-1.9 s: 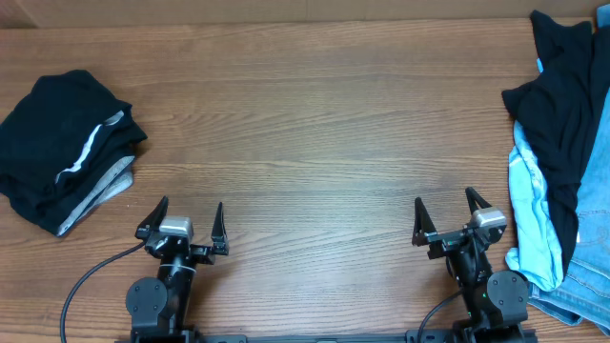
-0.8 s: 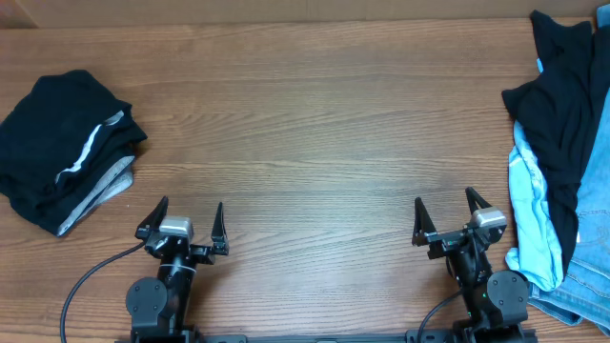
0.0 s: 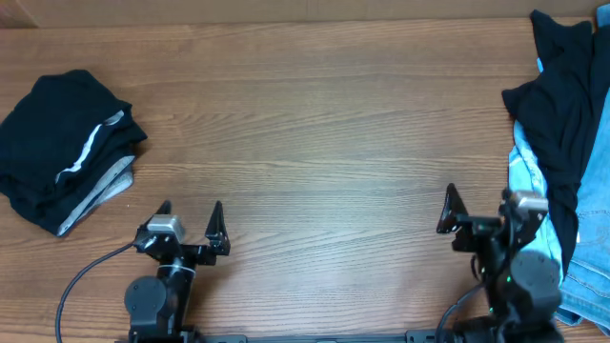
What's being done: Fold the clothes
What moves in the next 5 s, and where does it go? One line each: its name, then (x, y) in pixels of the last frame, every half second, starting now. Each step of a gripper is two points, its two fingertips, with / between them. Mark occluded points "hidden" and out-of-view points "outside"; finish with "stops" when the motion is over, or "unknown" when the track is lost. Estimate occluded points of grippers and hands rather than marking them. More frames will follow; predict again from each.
black t-shirt: (564, 114) (564, 114) (558, 115) (517, 117) (431, 123) (379, 126) (379, 126) (379, 126) (379, 126) (380, 129) (383, 137)
light blue printed t-shirt: (536, 205) (536, 205) (530, 202) (510, 187) (510, 168) (513, 157) (528, 151) (534, 155) (530, 162) stops
robot's left gripper: (170, 202)/(218, 203) (148, 194)/(202, 188) (152, 183)/(206, 177) (150, 175)/(204, 169) (150, 174)/(204, 168) (231, 179)/(274, 179) (240, 183)/(282, 184) (240, 177)/(282, 179) (263, 184)/(305, 184) (262, 182)/(304, 182) (246, 141)/(290, 140)
robot's right gripper: (449, 187)/(502, 191) (472, 118)/(528, 129) (554, 173)/(567, 181) (459, 87)/(460, 87) (362, 113)/(395, 110) (434, 156)/(464, 167) (486, 214)/(517, 233) (490, 147)/(526, 172) (422, 163)/(448, 173) (423, 194)/(423, 194) (398, 210)/(398, 210)

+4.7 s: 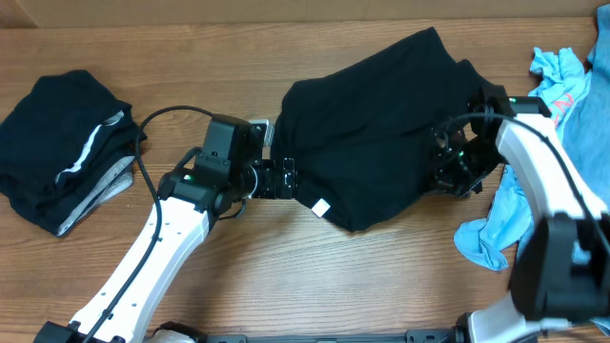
black t-shirt: (380, 131) (384, 141) (388, 151) (389, 152) (263, 106) (238, 97) (238, 97) (238, 97) (240, 101) (240, 111) (235, 120)
robot's left gripper: (257, 176)/(300, 176) (240, 106)/(286, 104) (277, 112)/(299, 109) (296, 122)/(309, 114) (197, 4)/outside (204, 160)/(251, 151) (214, 217)/(253, 191) (206, 210)/(233, 179) (216, 201)/(216, 201) (153, 195)/(153, 195) (154, 195)/(154, 194)
robot's right gripper: (422, 192)/(422, 192) (445, 225)/(445, 225) (435, 214)/(466, 223) (434, 214)/(467, 223) (433, 211)/(465, 220) (409, 160)/(451, 168) (417, 152)/(464, 159) (416, 154)/(463, 161) (417, 155)/(463, 162) (381, 142)/(420, 142) (347, 165)/(380, 161)

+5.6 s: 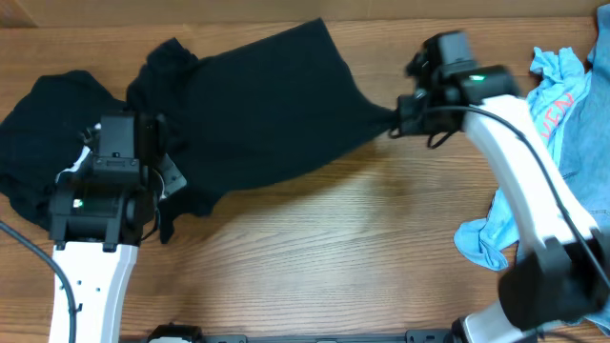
black t-shirt: (248, 119) (274, 92) (300, 65) (331, 64) (326, 122) (325, 116) (323, 102) (322, 100) (322, 100) (296, 111) (290, 113)
robot's left gripper: (152, 180)/(152, 180) (63, 91)/(63, 91) outside (195, 67)/(195, 67) (239, 203)/(239, 203) (228, 182)/(228, 181) (215, 125)/(217, 124) (207, 146)/(222, 140) (206, 154)/(227, 146) (159, 178)/(184, 169) (160, 182)/(185, 172)
robot's right gripper: (402, 129)/(402, 129) (577, 63)/(577, 63) (461, 32)/(461, 32) (491, 88)/(491, 88) (472, 177)/(472, 177) (467, 172)/(467, 172) (458, 129)/(458, 129) (445, 126)/(469, 134) (440, 140)/(462, 147) (439, 143)/(462, 151) (432, 138)/(443, 142)

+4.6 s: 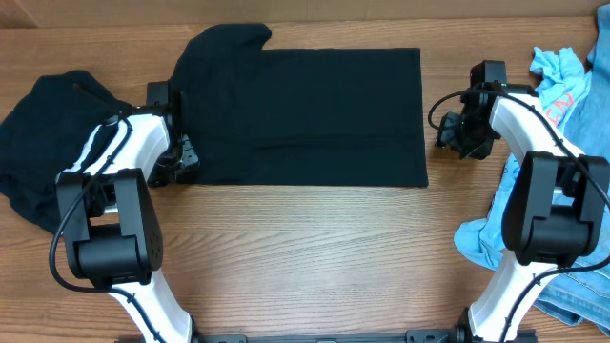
black t-shirt: (290, 113) (290, 113) (288, 117) (286, 120) (284, 124) stops
stack of folded dark clothes: (67, 151) (67, 151) (63, 152) (59, 153) (55, 154) (48, 157) (41, 160) stops
robot's left gripper: (158, 179)/(183, 169) (161, 186)/(186, 177) (161, 202)/(188, 193) (125, 108)/(163, 91) (87, 210)/(113, 184) (113, 105)/(146, 89) (100, 195)/(126, 172) (116, 143)/(151, 125) (124, 51)/(168, 37) (194, 168)/(226, 159) (189, 191)/(223, 181)
robot's right gripper: (439, 145)/(462, 152) (419, 150)/(429, 153) (408, 176)/(420, 178) (408, 176)/(420, 178) (409, 177)/(420, 179) (408, 177)/(420, 179) (409, 180)/(421, 182) (412, 177)/(428, 180) (420, 65)/(465, 69) (408, 152)/(435, 156) (412, 176)/(419, 177)

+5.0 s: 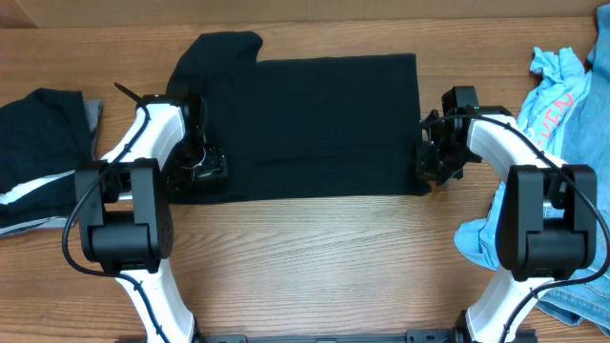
black t-shirt: (286, 126) (290, 150) (291, 154) (291, 154) (291, 154) (291, 155) (291, 155) (291, 155) (291, 157) (291, 166) (291, 179)
robot's left gripper: (189, 191)/(223, 181) (191, 228)/(224, 218) (163, 150)/(210, 139) (166, 85)/(199, 80) (188, 85)/(210, 82) (200, 104)/(200, 104) (198, 109)/(199, 108) (198, 108)/(199, 108) (193, 103)/(193, 103) (176, 100)/(176, 100) (173, 110)/(174, 110)
robot's right gripper: (412, 176)/(419, 177) (420, 211)/(429, 213) (420, 118)/(455, 123) (422, 121)/(461, 126) (424, 125)/(460, 129) (399, 91)/(437, 94) (403, 85)/(436, 89) (405, 87)/(426, 89) (420, 94)/(420, 94) (434, 113)/(434, 113) (445, 126)/(446, 126)

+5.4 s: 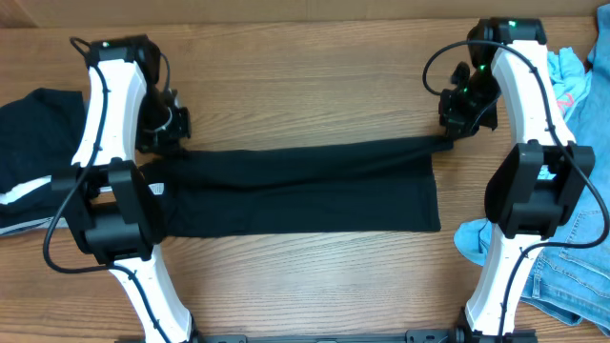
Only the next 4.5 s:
robot's left gripper: (180, 158)/(180, 158) (177, 174)/(179, 173) (174, 192)/(181, 191) (166, 216)/(176, 215) (147, 191)/(172, 185) (147, 192)/(172, 187) (152, 186)/(176, 180) (157, 185)/(181, 179) (157, 185)/(181, 179) (161, 204)/(199, 190)
robot's right gripper: (447, 142)/(447, 142) (434, 186)/(440, 187) (433, 183)/(451, 187) (432, 167)/(459, 175) (423, 189)/(448, 204) (409, 189)/(410, 190) (421, 162)/(422, 162) (353, 178)/(354, 177) (318, 189)/(344, 179) (400, 154)/(433, 153)

